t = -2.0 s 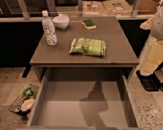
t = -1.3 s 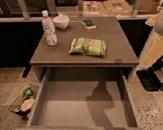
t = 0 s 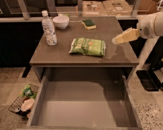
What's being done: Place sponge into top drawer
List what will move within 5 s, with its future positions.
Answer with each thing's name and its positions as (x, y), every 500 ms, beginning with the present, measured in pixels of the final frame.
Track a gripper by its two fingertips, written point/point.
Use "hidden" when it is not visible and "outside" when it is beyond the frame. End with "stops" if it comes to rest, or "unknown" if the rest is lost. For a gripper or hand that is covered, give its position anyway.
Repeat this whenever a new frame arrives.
robot gripper with yellow fingers: (114, 41)/(139, 18) (110, 34)/(138, 12) (108, 31)/(138, 10) (103, 26)/(129, 10) (97, 19)/(118, 9) (92, 20)/(111, 11) (86, 21)/(105, 13) (85, 24)/(102, 15) (84, 27)/(101, 17) (83, 29)/(99, 18) (81, 28)/(98, 19)

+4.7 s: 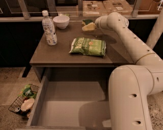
robot gripper with yellow fingers: (83, 29)/(99, 18) (80, 28)/(97, 19) (80, 27)/(96, 20) (82, 27)/(96, 20) (87, 26)/(94, 22) stops

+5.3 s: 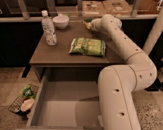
green and yellow sponge: (90, 23) (90, 23) (90, 23) (90, 23) (90, 23) (90, 23) (90, 23) (89, 23) (87, 21) (87, 18) (92, 12)
robot gripper with yellow fingers: (87, 26)/(94, 23) (87, 26)/(94, 23) (87, 26)/(94, 23) (87, 26)/(94, 23) (87, 26)/(94, 23) (87, 26)/(94, 23) (87, 26)/(94, 23) (87, 25)/(93, 22) (85, 23)/(91, 20) (86, 21)/(91, 17) (91, 14)/(97, 10)

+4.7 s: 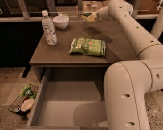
green and yellow sponge: (88, 17) (95, 9) (101, 6) (105, 10) (106, 22) (107, 29) (105, 29) (110, 41) (115, 56) (118, 73) (116, 86)
robot gripper with yellow fingers: (87, 19)/(92, 15) (93, 12)/(99, 7) (99, 10)/(105, 4) (104, 14)/(111, 7) (105, 27)/(113, 20) (106, 35)/(114, 28) (104, 34)/(113, 28) (110, 46)/(118, 39) (117, 62)/(124, 54) (122, 79)/(126, 69) (121, 91)/(124, 80)

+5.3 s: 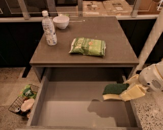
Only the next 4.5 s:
green and yellow sponge: (116, 92) (111, 91) (98, 88) (85, 87) (78, 89) (74, 93) (75, 97) (76, 99) stops
robot gripper with yellow fingers: (121, 97)/(124, 85) (117, 95)/(119, 84) (103, 92)/(105, 82) (90, 91)/(92, 81) (82, 94)/(85, 84) (77, 98)/(81, 88) (78, 102)/(82, 93) (79, 104)/(83, 95) stops

